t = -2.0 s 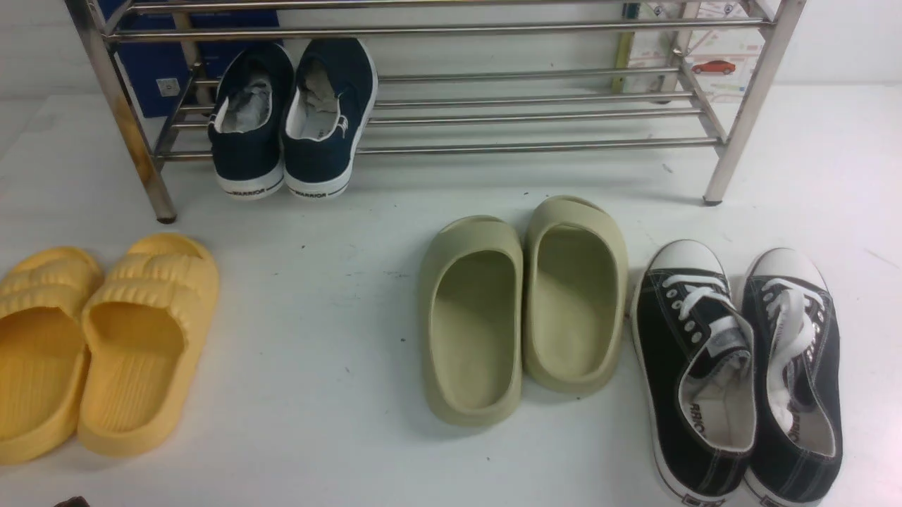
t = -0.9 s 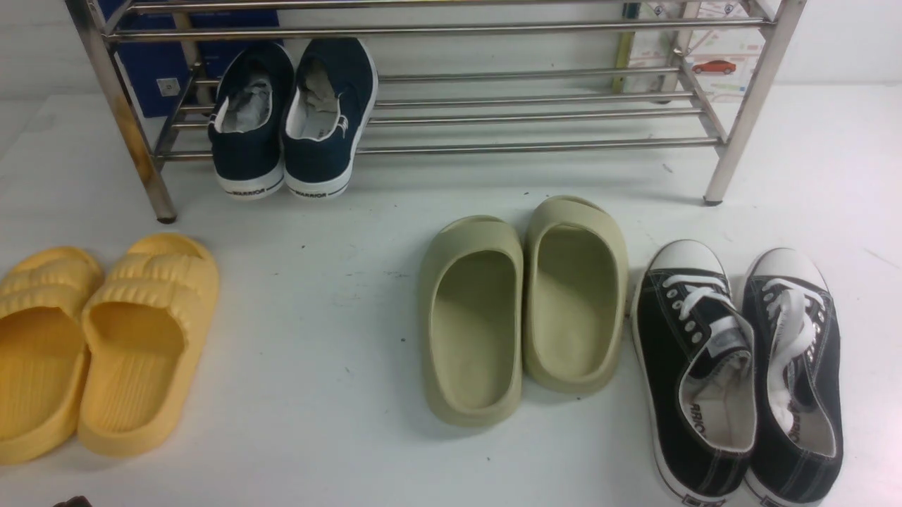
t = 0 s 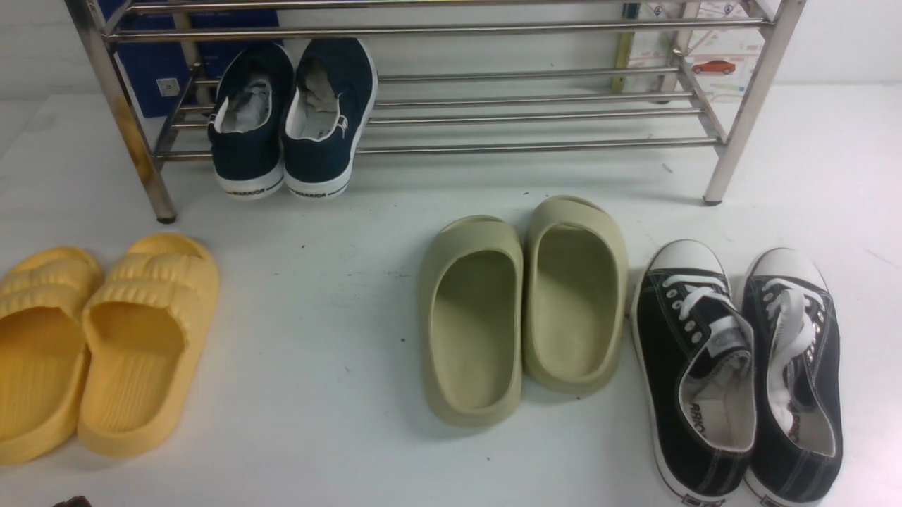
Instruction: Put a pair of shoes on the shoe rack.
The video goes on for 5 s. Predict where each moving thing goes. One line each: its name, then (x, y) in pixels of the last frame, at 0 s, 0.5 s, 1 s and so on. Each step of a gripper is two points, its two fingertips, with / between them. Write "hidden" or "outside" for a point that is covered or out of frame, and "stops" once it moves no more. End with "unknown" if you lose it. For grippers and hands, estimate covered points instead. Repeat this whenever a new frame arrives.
black lace-up sneaker: (693, 370) (693, 370) (693, 370) (693, 370) (698, 328) (682, 263) (648, 202) (614, 140) (595, 109) (581, 121) (579, 127)
robot's right gripper: outside outside (710, 365)/(755, 360) (648, 405)/(715, 401) (678, 410)/(680, 410) (629, 243)/(631, 243) (582, 173)/(584, 173) (585, 156)/(586, 156) (570, 134)/(572, 133) (561, 119)/(578, 115) (606, 119)/(628, 111)

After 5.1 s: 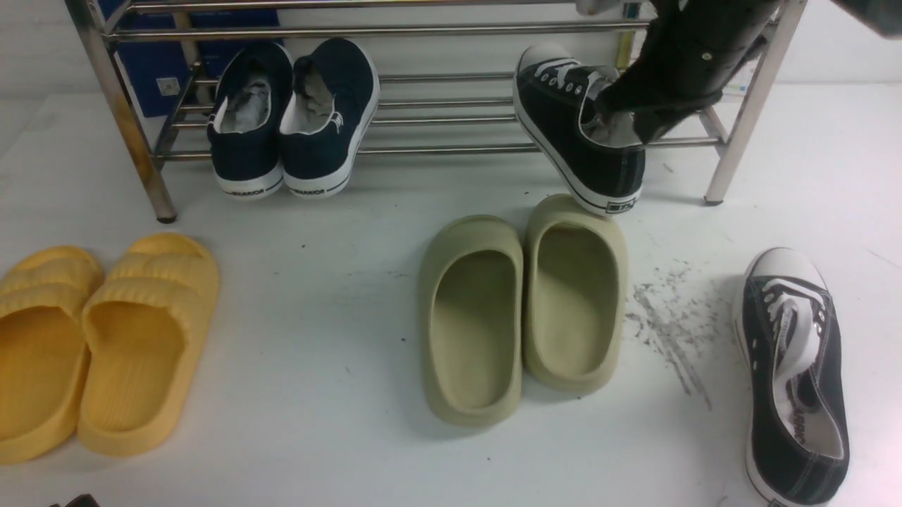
black lace-up sneaker: (579, 128) (572, 120) (564, 110) (560, 111) stops
black lace-up sneaker: (793, 377) (793, 377) (793, 377) (793, 377) (793, 377) (793, 377) (794, 378) (796, 379) (760, 290) (719, 208) (667, 150)
robot's right gripper: (640, 138)/(647, 134) (625, 195)/(625, 195) (595, 169)/(596, 169) (583, 172)/(583, 171) (611, 135)/(649, 131) (777, 264)/(847, 263) (821, 437)/(889, 443) (841, 426)/(844, 426) (848, 324)/(850, 324) (771, 233)/(773, 233) (711, 175)/(713, 175)

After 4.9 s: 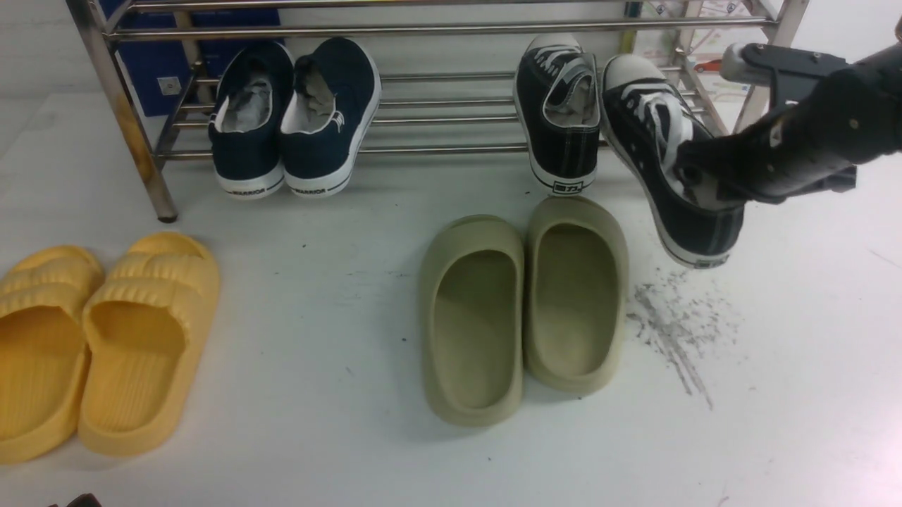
black lace-up sneaker: (672, 161) (648, 107) (641, 104) (648, 105) (650, 105) (650, 102) stops
robot's right gripper: (718, 186)/(719, 186) (687, 138)/(688, 139) (674, 137)/(679, 138) (687, 68)/(727, 76) (717, 182)/(717, 182) (682, 167)/(683, 167) (672, 184)/(673, 184) (752, 160)/(754, 160) (875, 257)/(876, 257) outside outside

